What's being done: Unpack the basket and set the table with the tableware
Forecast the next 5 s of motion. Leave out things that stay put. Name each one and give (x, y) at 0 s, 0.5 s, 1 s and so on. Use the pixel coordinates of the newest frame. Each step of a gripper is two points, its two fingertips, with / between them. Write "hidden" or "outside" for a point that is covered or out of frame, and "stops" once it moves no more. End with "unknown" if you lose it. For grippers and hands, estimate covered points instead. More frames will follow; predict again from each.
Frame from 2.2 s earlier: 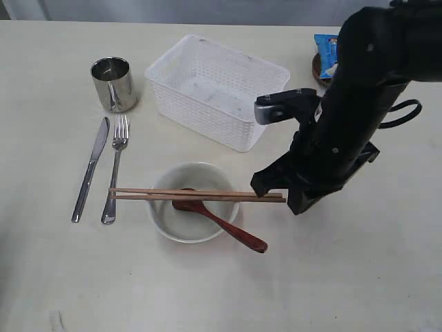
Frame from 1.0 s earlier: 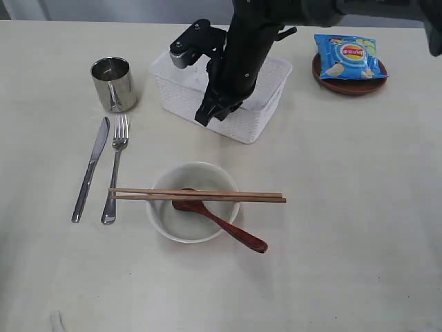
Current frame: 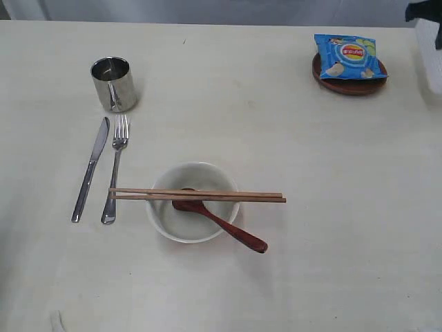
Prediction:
white plastic basket: (434, 59) (423, 58) (368, 57) (319, 67) (306, 75) (324, 79) (325, 86) (321, 90) (316, 88) stops
blue chip bag: (349, 57) (349, 57) (287, 76) (236, 89) (206, 94) stops
brown wooden plate: (349, 71) (349, 71) (292, 86) (244, 98) (215, 102) stops
robot's right gripper: (434, 46)/(435, 46) (401, 69)/(402, 69) (344, 78)/(345, 78) (283, 86)/(284, 86) (251, 88)/(252, 88) (298, 89)/(299, 89) (288, 95)/(289, 95) (272, 99)/(273, 99) (259, 91)/(278, 98) outside outside

